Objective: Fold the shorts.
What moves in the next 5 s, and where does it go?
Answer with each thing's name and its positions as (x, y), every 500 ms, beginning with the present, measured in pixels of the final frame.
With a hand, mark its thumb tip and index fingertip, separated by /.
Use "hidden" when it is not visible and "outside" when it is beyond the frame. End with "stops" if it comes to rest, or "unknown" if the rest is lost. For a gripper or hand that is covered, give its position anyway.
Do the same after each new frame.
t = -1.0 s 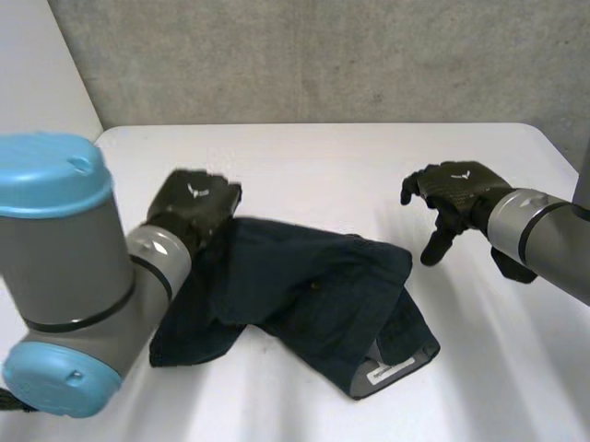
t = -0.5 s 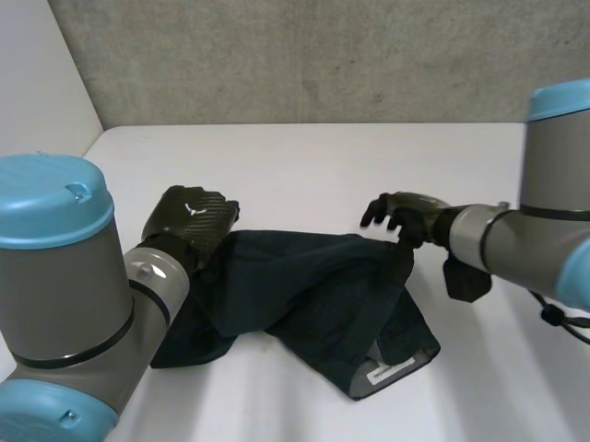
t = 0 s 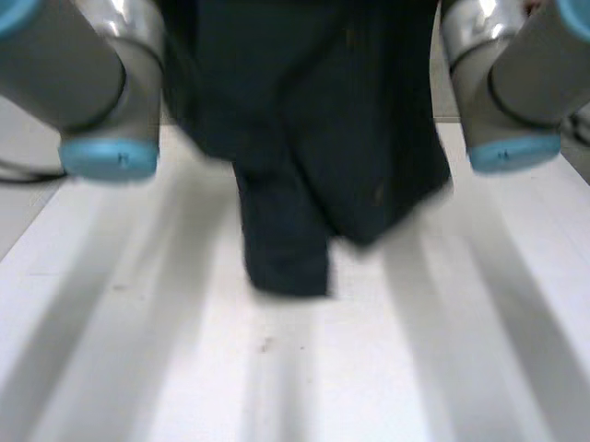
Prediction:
dark navy shorts: (302, 113) (251, 166) (286, 216) (299, 238) (296, 243) (301, 291) (309, 289) (316, 270) (323, 258) (323, 270) (323, 282)
left robot hand: outside (195, 169)/(201, 132) (186, 275)/(192, 221) (185, 317)/(196, 256) (163, 323)/(180, 274) (148, 349)/(173, 297) (170, 319)/(194, 264) (201, 274)/(220, 217) (230, 243)/(245, 184) (252, 268)/(261, 209) (273, 293)/(277, 235)
right robot hand: outside (385, 158)/(365, 131) (402, 265)/(384, 231) (412, 308)/(394, 271) (421, 302)/(398, 264) (448, 330)/(417, 291) (451, 328)/(423, 285) (446, 315)/(425, 268) (437, 305)/(421, 254) (415, 306)/(399, 251) (392, 307)/(376, 248)

